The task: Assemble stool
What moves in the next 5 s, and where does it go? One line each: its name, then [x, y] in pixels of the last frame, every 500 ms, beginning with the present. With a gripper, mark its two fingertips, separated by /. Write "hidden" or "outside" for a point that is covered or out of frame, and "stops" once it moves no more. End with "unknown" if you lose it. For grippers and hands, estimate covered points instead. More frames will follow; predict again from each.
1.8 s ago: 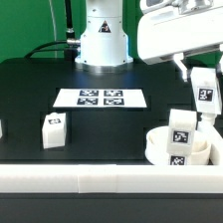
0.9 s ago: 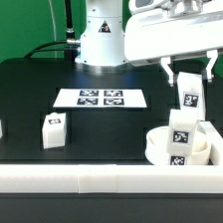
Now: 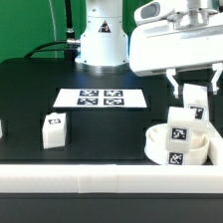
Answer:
white stool leg: [196, 110] [196, 110] [189, 112] [187, 112] stops
white stool leg: [180, 130] [178, 129] [169, 127] [167, 128] stops
round white stool seat: [177, 145] [177, 145] [171, 144] stops
gripper: [186, 97]/[208, 95] [186, 96]/[208, 95] [182, 99]/[203, 97] [177, 100]/[201, 99] [167, 99]/[209, 96] [163, 72]/[207, 66] [161, 81]/[204, 76] [157, 81]/[199, 77] [157, 79]/[200, 77] [159, 81]/[196, 76] [178, 85]/[200, 78]

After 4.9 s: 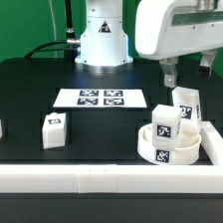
white stool leg: [187, 112] [187, 112] [187, 112] [187, 112] [187, 112] [185, 112] [184, 112] [185, 112] [186, 113] [189, 113] [192, 114]
white stool leg: [167, 128] [167, 128] [166, 128] [166, 128] [166, 128] [163, 128] [158, 127] stops
round white stool seat: [169, 144] [169, 144] [169, 144] [169, 144] [168, 144] [166, 144] [163, 144] [162, 144] [163, 144] [165, 144] [166, 144]
gripper: [176, 85]/[200, 78] [176, 87]/[194, 79] [178, 100]/[196, 90] [183, 102]/[201, 93] [182, 104]/[196, 96] [183, 102]/[194, 98] [175, 102]/[195, 100] [175, 101]/[197, 101] [177, 100]/[198, 102] [180, 101]/[198, 104] [185, 100]/[196, 106]

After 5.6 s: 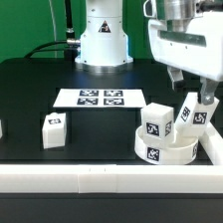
white stool leg: [196, 116] [196, 116] [196, 116] [196, 116] [196, 116] [196, 116] [196, 116] [196, 116] [196, 116] [196, 116] [185, 117]
white stool leg: [158, 126] [158, 126] [158, 126] [158, 126] [158, 126] [158, 126] [158, 126] [158, 126] [158, 126] [156, 126] [144, 124]
round white stool seat: [167, 144] [167, 144] [167, 144] [167, 144] [167, 144] [167, 144] [167, 144] [167, 144] [167, 144] [167, 145] [156, 143]
gripper: [182, 92]/[204, 102] [180, 93]/[206, 102] [174, 93]/[214, 97] [173, 95]/[216, 95] [176, 97]/[214, 92] [182, 99]/[204, 91] [183, 101]/[190, 91] [199, 107]/[186, 96] [200, 111]/[191, 102] [197, 110]/[191, 104] [182, 110]/[185, 104]

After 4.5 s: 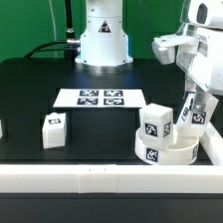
white stool leg: [196, 116] [185, 117] [184, 117] [185, 117] [187, 118] [187, 119] [190, 119] [191, 119] [190, 119] [188, 119] [188, 120]
white stool leg: [156, 126] [144, 124] [141, 123] [138, 118] [143, 117] [146, 116] [151, 117] [153, 118] [153, 119] stops
round white stool seat: [167, 145] [156, 143] [156, 143] [157, 139] [163, 140] [167, 140] [172, 139] [174, 140] [173, 141] [172, 142] [171, 142]
gripper: [197, 110]/[191, 104] [182, 110]/[185, 104] [177, 109]/[189, 105] [174, 108]/[192, 107] [176, 108]/[198, 108] [176, 108]/[199, 109] [185, 107]/[206, 111] [192, 106]/[209, 112] [195, 103]/[206, 110] [201, 106]/[210, 115] [197, 96]/[216, 105]

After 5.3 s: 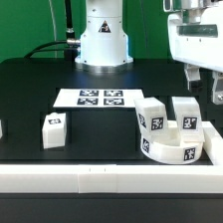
white stool leg: [188, 120] [188, 120] [188, 120] [188, 120] [188, 120] [188, 120] [188, 120] [187, 121] [186, 121] [185, 121] [183, 121]
white stool leg: [152, 120] [152, 120] [152, 120] [152, 120] [152, 120] [152, 120] [152, 120] [151, 120] [150, 120] [147, 119] [143, 118]
round white stool seat: [171, 142] [171, 142] [171, 142] [171, 142] [171, 142] [171, 142] [171, 142] [171, 143] [171, 144] [170, 144] [167, 143]
gripper: [197, 92]/[217, 101] [188, 92]/outside [182, 94]/outside [181, 94]/outside [180, 97]/[213, 92] [186, 102]/[199, 94] [189, 106]/[190, 96] [189, 114]/[189, 103] [187, 111]/[190, 105] [179, 109]/[192, 105] [172, 108]/[193, 107]

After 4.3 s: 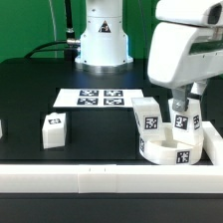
white stool leg: [186, 122] [184, 121] [182, 121] [183, 121] [184, 122] [189, 122] [197, 123] [203, 124] stops
white stool leg: [148, 120] [145, 119] [141, 117] [142, 117] [143, 117] [146, 118] [151, 119] [154, 121] stops
round white stool seat: [171, 144] [168, 143] [165, 143] [166, 143] [167, 143] [169, 143] [173, 143] [176, 144] stops
gripper: [183, 109]/[192, 106] [173, 108]/[193, 106] [172, 107]/[194, 108] [176, 106]/[198, 110] [180, 105]/[200, 111] [188, 105]/[203, 112] [200, 105]/[209, 112] [195, 101]/[209, 113] [192, 92]/[214, 107] [184, 90]/outside [181, 93]/outside

